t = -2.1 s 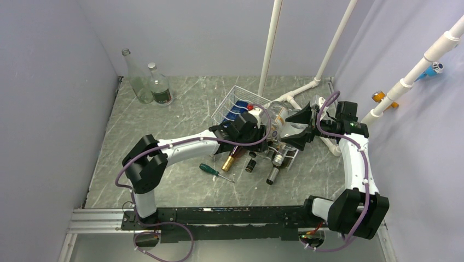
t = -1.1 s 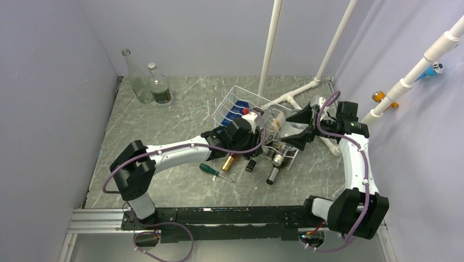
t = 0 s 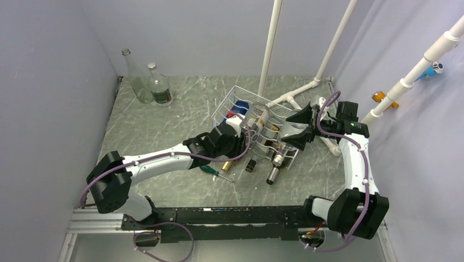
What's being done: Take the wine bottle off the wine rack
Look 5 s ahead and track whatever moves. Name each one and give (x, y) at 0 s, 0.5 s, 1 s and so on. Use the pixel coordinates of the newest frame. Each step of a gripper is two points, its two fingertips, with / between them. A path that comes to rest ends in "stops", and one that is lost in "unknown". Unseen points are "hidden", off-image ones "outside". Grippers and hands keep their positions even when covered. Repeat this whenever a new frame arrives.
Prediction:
clear glass bottle with dark cap: (254, 122) (248, 122) (241, 122) (235, 123) (227, 125) (216, 128) (217, 151) (200, 183) (191, 201) stops
green-handled screwdriver: (214, 172) (214, 172) (214, 172) (214, 172) (214, 172) (214, 172) (208, 173) (141, 185) (106, 191) stops
robot's left gripper: (239, 146)/(247, 150) (234, 147)/(241, 150) (228, 145)/(235, 149) (222, 146)/(229, 149) (215, 146)/(222, 149) (206, 150)/(213, 152) (198, 141)/(202, 142) (198, 150)/(198, 150) (197, 154)/(197, 154) (198, 153)/(198, 153) (190, 153)/(200, 153)
robot's right gripper: (282, 138)/(286, 119) (282, 138)/(286, 119) (282, 138)/(286, 120) (282, 139)/(286, 120) (282, 139)/(286, 120) (282, 139)/(286, 121) (282, 139)/(286, 121) (282, 139)/(286, 121) (282, 139)/(286, 120) (282, 139)/(286, 120) (273, 147)/(274, 127)

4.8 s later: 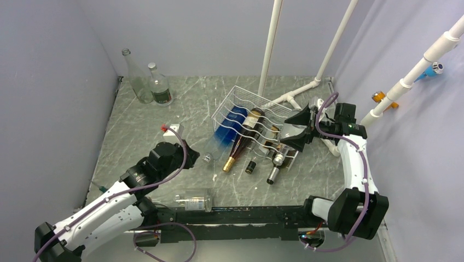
clear glass bottle with dark cap: (191, 201) (191, 201) (191, 201) (191, 201) (187, 193) (185, 188) (185, 181) (187, 178) (191, 180) (198, 180) (200, 179)
robot's left gripper: (198, 153)/(198, 153) (184, 154)/(199, 153) (162, 152)/(183, 147) (143, 157)/(165, 149) (136, 158)/(159, 149) (140, 158)/(162, 149) (141, 158)/(162, 150) (134, 160)/(156, 151) (140, 161)/(161, 151) (158, 166)/(174, 154) (168, 182)/(178, 163)
robot's right gripper: (280, 140)/(285, 121) (255, 164)/(249, 141) (224, 197)/(213, 175) (200, 209)/(196, 185) (198, 196)/(198, 178) (202, 188)/(203, 169) (198, 192)/(196, 170) (190, 192)/(187, 170) (202, 186)/(202, 167) (207, 186)/(210, 167) (207, 184)/(212, 167)

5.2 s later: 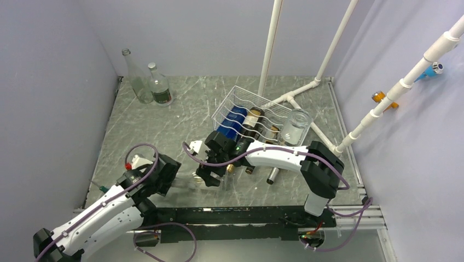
clear glass bottle with dark cap: (201, 179) (201, 179) (195, 182) (190, 184) (185, 176) (179, 166) (174, 157) (173, 155) (175, 145) (178, 131) (180, 118)
robot's left gripper: (169, 183)/(179, 165) (173, 181)/(179, 165) (176, 173)/(177, 167) (165, 167)/(168, 161) (160, 147)/(165, 143) (156, 135)/(163, 132) (148, 131)/(154, 127) (150, 132)/(155, 128) (155, 122)/(161, 120) (161, 106)/(167, 107) (174, 93)/(180, 95)
robot's right gripper: (207, 184)/(212, 167) (207, 185)/(212, 168) (207, 186)/(211, 170) (209, 194)/(208, 176) (223, 193)/(215, 174) (229, 185)/(221, 167) (230, 185)/(221, 165) (231, 185)/(222, 166) (232, 184)/(223, 164) stops

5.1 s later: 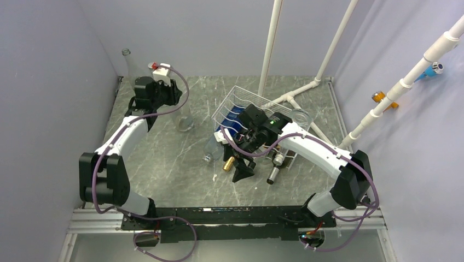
clear glass bottle with dark cap: (181, 114) (180, 107) (178, 101) (177, 98) stops
robot's left gripper: (175, 90)/(181, 91) (177, 79)/(183, 81) (177, 77)/(183, 78) (166, 58)/(182, 61) (150, 67)/(172, 71) (154, 111)/(174, 112) (171, 125)/(186, 128) (170, 133)/(186, 138) (167, 135)/(184, 139) stops
robot's right gripper: (233, 181)/(224, 161) (233, 181)/(225, 161) (234, 180)/(225, 160) (234, 179)/(226, 159) (240, 180)/(230, 159) (255, 173)/(248, 149) (273, 166)/(271, 140) (285, 165)/(282, 140) (289, 150)/(283, 125) (288, 148)/(277, 125) (287, 163)/(272, 144)

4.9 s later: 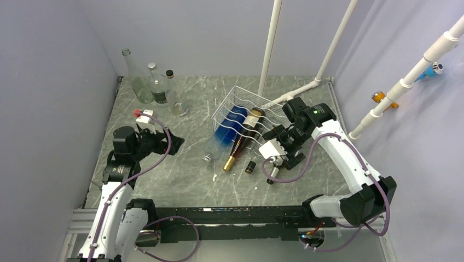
wide clear bottle with silver cap: (292, 132) (292, 132) (292, 132) (290, 132) (286, 130) (285, 127) (287, 125) (288, 122) (270, 113) (263, 110) (259, 111)
robot's right gripper: (287, 163)/(272, 143) (285, 161)/(271, 146) (284, 158)/(274, 148) (277, 154)/(271, 148) (266, 146)/(262, 139) (257, 134)/(255, 126) (260, 117)/(262, 109) (264, 110)/(267, 103) (264, 99)/(267, 92) (259, 93)/(262, 88) (256, 93)/(260, 88)

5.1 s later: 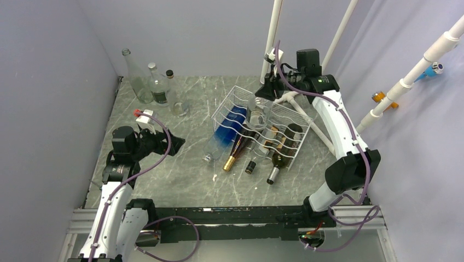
wide clear bottle with silver cap: (258, 111) (238, 114) (210, 132) (190, 146) (186, 156) (185, 162) (186, 164) (189, 165) stops
robot's left gripper: (167, 135)/(184, 140) (167, 135)/(184, 140) (155, 135)/(175, 138) (141, 137)/(163, 136) (125, 142)/(149, 136) (121, 143)/(144, 136) (121, 143)/(144, 136) (127, 141)/(151, 136) (136, 139)/(158, 137) (142, 139)/(164, 138) (154, 138)/(174, 141)
robot's right gripper: (255, 94)/(258, 88) (233, 100)/(235, 92) (200, 122)/(200, 115) (181, 138)/(180, 130) (175, 150)/(174, 143) (174, 156)/(173, 149) (176, 163)/(173, 152) (184, 167)/(175, 146) (193, 168)/(181, 146) (196, 165)/(187, 144) (200, 157)/(193, 135)

